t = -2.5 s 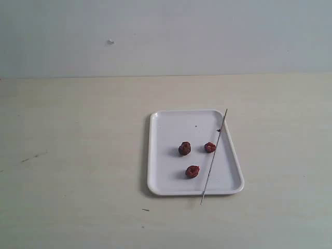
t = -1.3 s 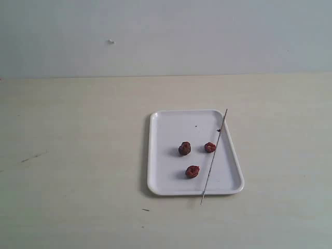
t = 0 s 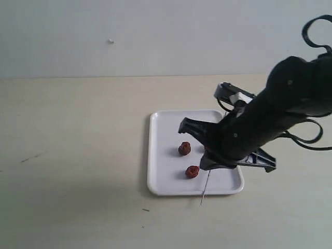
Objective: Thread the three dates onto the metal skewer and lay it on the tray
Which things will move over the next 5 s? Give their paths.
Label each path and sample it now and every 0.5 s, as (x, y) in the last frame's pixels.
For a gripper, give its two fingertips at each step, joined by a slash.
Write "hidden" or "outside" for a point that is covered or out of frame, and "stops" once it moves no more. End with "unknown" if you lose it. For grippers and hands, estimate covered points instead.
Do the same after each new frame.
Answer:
thin metal skewer: (214, 156) (214, 156) (214, 156) (214, 156) (214, 156) (227, 140) (242, 119) (257, 99) (244, 62) (237, 57) (240, 77)
robot's left gripper: outside outside outside outside outside outside outside outside outside outside (98, 82)/(99, 82)
robot's right gripper: (201, 167)/(201, 167) (210, 164)/(210, 164) (201, 164)/(215, 169) (200, 173)/(217, 178) (201, 173)/(213, 177) (205, 175)/(209, 176) (213, 164)/(214, 165) (255, 126)/(256, 126) (242, 70)/(243, 69) (247, 59)/(248, 59) (266, 104)/(267, 103)

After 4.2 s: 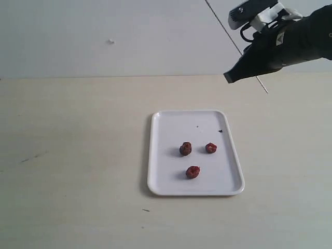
thin metal skewer: (236, 46) (238, 65) (239, 79) (236, 70) (245, 75) (244, 73) (244, 71) (244, 70) (244, 69) (240, 79) (232, 98)
robot's left gripper: outside (32, 36)/(32, 36) (122, 86)/(131, 93) (157, 110)/(175, 122) (174, 130)/(191, 143) (182, 133)/(199, 145) (179, 143)/(196, 155) (178, 146)/(195, 159) (180, 149)/(191, 158) (182, 151)/(189, 156) (158, 91)/(164, 89)
robot's right gripper: (242, 62)/(243, 61) (259, 71)/(260, 71) (252, 98)/(253, 98) (251, 96)/(251, 96) (260, 99)/(260, 99) (259, 98)/(260, 97) (258, 96)/(259, 96) (258, 95)/(258, 95) (258, 95)/(258, 95) (258, 94)/(259, 94) (264, 107)/(265, 107)

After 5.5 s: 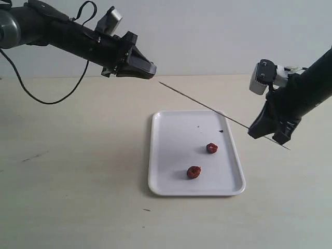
thin metal skewer: (224, 116) (223, 113) (222, 110) (222, 109) (215, 103) (210, 93) (207, 84) (205, 80) (208, 74) (221, 66) (237, 63)
dark brownish-red date: hidden hidden hidden hidden hidden hidden (172, 54) (177, 55) (182, 50) (202, 43) (221, 38)
robot's left gripper: (152, 77)/(157, 73) (154, 76)/(159, 71) (148, 74)/(153, 69) (153, 75)/(157, 70) (159, 75)/(164, 71) (163, 59)/(167, 52) (172, 57)/(176, 50) (181, 61)/(185, 54) (176, 67)/(189, 49) (163, 93)/(180, 85) (178, 135)/(195, 144)
robot's right gripper: (249, 136)/(249, 135) (245, 131)/(246, 130) (246, 130)/(247, 130) (247, 130)/(247, 130) (240, 125)/(240, 124) (227, 110)/(227, 109) (222, 103)/(222, 102) (220, 101)/(221, 101) (222, 98)/(222, 98) (240, 88)/(241, 87) (246, 86)/(247, 86)

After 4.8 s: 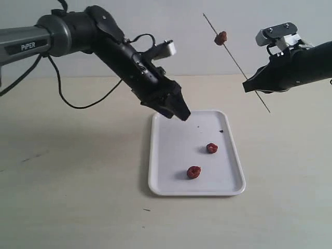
thin metal skewer: (237, 63) (237, 63) (237, 63) (237, 63) (237, 63) (237, 63) (237, 63) (227, 75) (218, 86) (211, 103) (207, 104)
dark brownish-red date: (220, 38) (221, 38) (221, 38) (221, 40) (220, 42) (220, 42) (220, 42) (207, 56) (193, 70) (183, 90) (180, 92)
wrinkled red date: (193, 172) (193, 172) (193, 172) (193, 172) (193, 172) (192, 172) hidden hidden hidden (142, 62) (138, 66)
robot's left gripper: (174, 118)/(190, 120) (182, 149)/(199, 168) (189, 150)/(206, 169) (184, 161)/(201, 181) (188, 165)/(204, 185) (187, 169)/(200, 184) (189, 172)/(197, 181) (184, 155)/(192, 162) (159, 87)/(165, 83) (146, 66)/(151, 60) (140, 72)/(145, 66)
robot's right gripper: (246, 86)/(246, 86) (246, 86)/(247, 86) (246, 86)/(247, 86) (246, 86)/(247, 86) (246, 86)/(247, 86) (246, 86)/(247, 86) (246, 86)/(247, 86) (246, 88)/(246, 88) (235, 106)/(236, 105) (234, 127)/(234, 126) (232, 125)/(232, 124)

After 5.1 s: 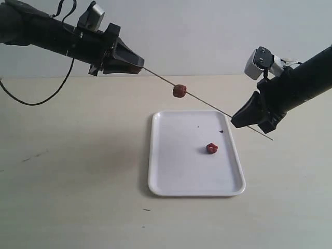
thin metal skewer: (207, 104) (207, 104) (207, 105) (204, 96) (200, 90) (211, 84) (222, 79) (236, 77) (245, 75) stops
dark brownish-red date: (179, 91) (179, 91) (178, 93) (178, 82) (179, 77) (191, 70) (204, 63) (220, 60) (231, 57) stops
wrinkled red date: (136, 67) (138, 67) (144, 76) (158, 67) (170, 73) (183, 64) (196, 56) (213, 52) (224, 50) stops
robot's left gripper: (140, 71)/(145, 65) (142, 72)/(147, 66) (147, 80)/(152, 74) (164, 71)/(168, 64) (175, 76)/(180, 70) (175, 80)/(186, 65) (163, 90)/(176, 78) (174, 129)/(195, 138) (200, 122)/(228, 137) (199, 135)/(226, 148) (199, 144)/(226, 156)
robot's right gripper: (232, 125)/(232, 124) (232, 125)/(232, 124) (232, 125)/(232, 124) (228, 120)/(228, 120) (225, 116)/(225, 116) (224, 114)/(225, 113) (245, 96)/(246, 96) (255, 95)/(256, 95) stops

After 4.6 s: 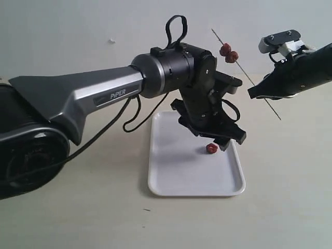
thin metal skewer: (246, 75) (246, 74) (246, 74) (246, 74) (246, 74) (246, 74) (244, 76) (233, 87) (221, 96) (216, 96) (210, 96)
dark brownish-red date: (231, 57) (232, 57) (232, 57) (232, 57) (232, 57) (232, 57) (230, 58) (214, 72) (199, 83) (194, 84) (188, 85)
wrinkled red date: (225, 50) (226, 50) (226, 49) (226, 49) (226, 49) (226, 49) (223, 51) (206, 66) (189, 77) (184, 78) (178, 79)
small red date: (212, 148) (212, 148) (212, 148) (211, 148) (211, 148) (211, 148) (197, 131) (167, 90) (150, 65) (147, 59) (144, 53)
robot's left gripper: (200, 134)/(226, 148) (199, 145)/(226, 156) (202, 143)/(228, 152) (201, 146)/(224, 154) (203, 148)/(221, 153) (206, 149)/(217, 152) (197, 143)/(207, 146) (169, 87)/(178, 84) (152, 64)/(159, 58) (143, 61)/(149, 55) (144, 56)/(150, 49)
robot's right gripper: (255, 95)/(256, 94) (256, 95)/(256, 94) (256, 94)/(256, 94) (256, 94)/(256, 94) (256, 94)/(256, 94) (256, 94)/(256, 94) (256, 94)/(256, 94) (245, 107)/(246, 107) (240, 121)/(240, 121) (235, 117)/(235, 117) (232, 118)/(233, 118)

